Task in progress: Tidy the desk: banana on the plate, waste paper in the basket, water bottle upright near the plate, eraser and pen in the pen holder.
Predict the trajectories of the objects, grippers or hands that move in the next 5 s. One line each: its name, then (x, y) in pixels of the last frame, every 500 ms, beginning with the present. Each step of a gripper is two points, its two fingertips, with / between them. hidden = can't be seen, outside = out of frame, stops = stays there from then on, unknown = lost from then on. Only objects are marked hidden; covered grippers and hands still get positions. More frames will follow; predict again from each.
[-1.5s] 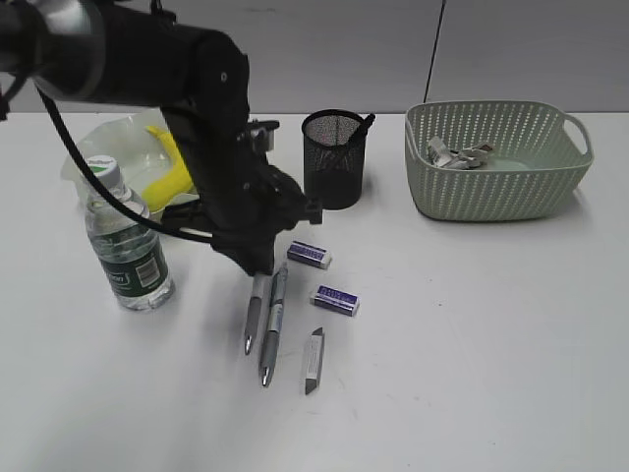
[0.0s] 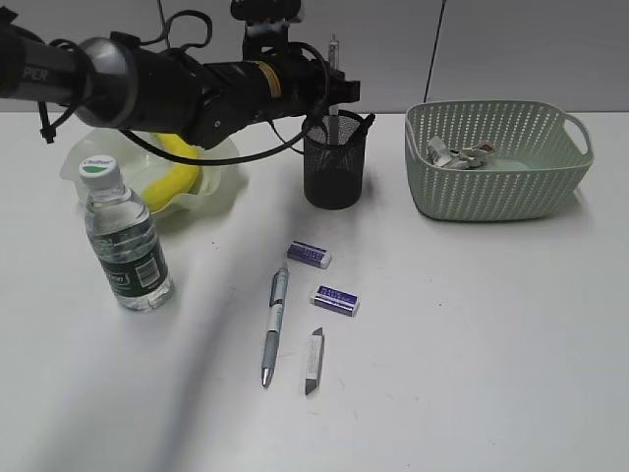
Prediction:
white and gray pen: (333, 103) (332, 117) (332, 130) (331, 141) (331, 141) (331, 141) (331, 141) hidden (331, 141) hidden hidden
light blue and gray pen: (275, 324) (275, 324) (275, 324) (275, 324) (275, 324) (275, 324) (275, 324) (275, 324) (275, 324) (275, 324) (272, 296)
robot's left gripper: (333, 82)/(340, 83) (315, 50)/(351, 55) outside outside outside stops
robot's right gripper: outside outside outside outside outside outside (580, 137)/(623, 119) (292, 182)/(331, 169) (250, 262)/(289, 254) (257, 313)/(293, 305) (262, 308)/(272, 306)

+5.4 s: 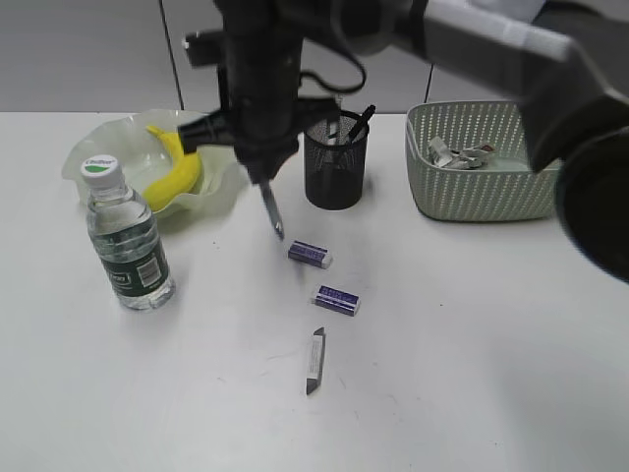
light blue and gray pen: (263, 179) (313, 68) (328, 45) (316, 95) (321, 118) (321, 130) (315, 134) stops
robot's right gripper: (256, 182)/(266, 180) (334, 6)/(344, 4) (317, 26)/(326, 25) (303, 61)/(312, 60) (313, 96)/(322, 95) (319, 111)/(330, 110) (315, 103)/(351, 98) (349, 101)/(385, 92) (370, 101)/(395, 95) (593, 289)/(621, 275) outside

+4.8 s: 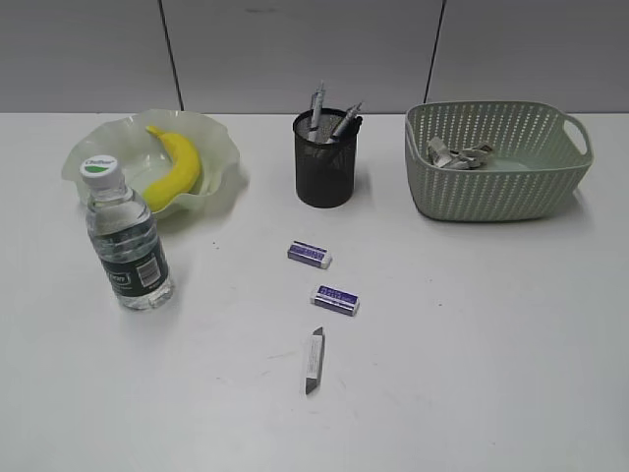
slim gray eraser with white sleeve: (314, 361) (314, 361) (314, 361) (314, 361) (314, 361) (314, 361) (314, 361) (328, 320) (339, 259) (332, 180) (324, 100)
robot's left gripper: outside outside outside (145, 248)/(175, 252) (286, 296)/(320, 301) (299, 324)/(333, 333) (301, 356)/(332, 365) (315, 359)/(323, 361) (349, 227)/(357, 228) (335, 69)/(341, 69) (323, 100)/(329, 100)

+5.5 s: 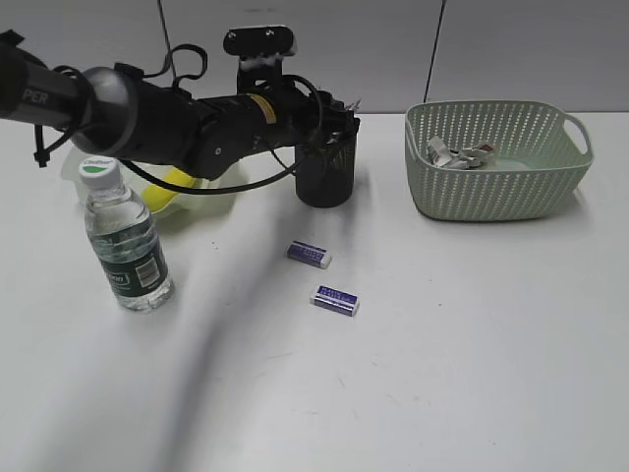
white eraser with purple sleeve: (335, 300) (335, 300) (335, 300) (335, 300) (335, 300) (335, 300) (335, 300) (335, 300) (336, 300) (319, 264) (299, 197)
robot's left gripper: (317, 114)/(341, 114) (267, 32)/(301, 30) (47, 34)/(89, 38) outside stops
robot's right gripper: outside outside outside outside outside (598, 198)/(622, 173) (360, 227)/(382, 196) (324, 300)/(340, 269) (328, 306)/(346, 279) (331, 304)/(339, 292) (279, 194)/(291, 184)

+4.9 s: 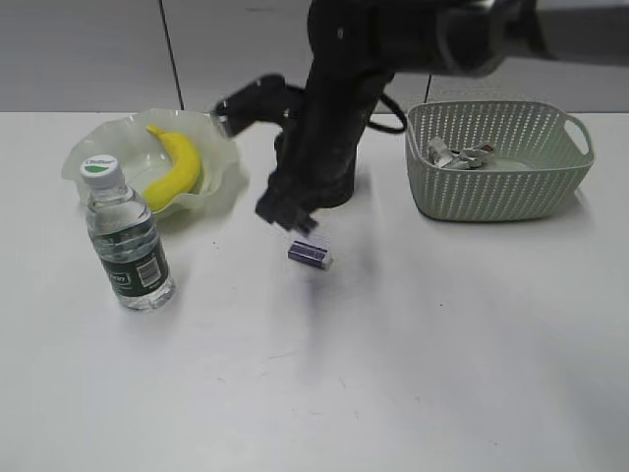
white eraser with purple sleeve: (296, 220) (313, 73) (314, 113) (317, 130) (322, 157) (322, 157) (322, 157) (322, 157) (322, 157) (322, 157) hidden
robot's left gripper: outside outside outside outside outside outside outside outside outside (156, 206)/(183, 209) (296, 218)/(321, 215)
robot's right gripper: (290, 232)/(300, 222) (302, 62)/(317, 57) (308, 98)/(321, 94) (300, 99)/(332, 91) (340, 93)/(377, 82) (461, 187)/(506, 170) outside outside stops

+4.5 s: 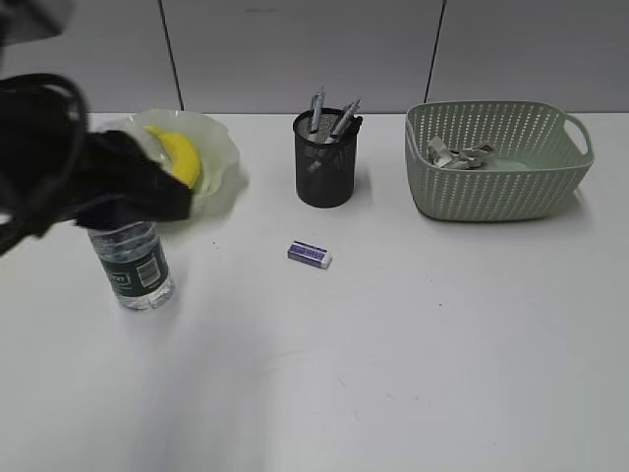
white eraser with purple sleeve: (310, 255) (310, 255) (310, 255) (310, 255) (311, 254) (315, 252) (311, 232) (310, 112) (321, 80) (320, 113) (320, 136)
robot's left gripper: (144, 206)/(171, 209) (294, 217)/(319, 215) (299, 224)/(333, 208) (290, 261)/(321, 243) (295, 265)/(323, 246) (305, 258)/(321, 246) (302, 247)/(314, 239) (287, 127)/(300, 118) (314, 74)/(326, 66) (312, 108)/(324, 101) (311, 109)/(334, 95)

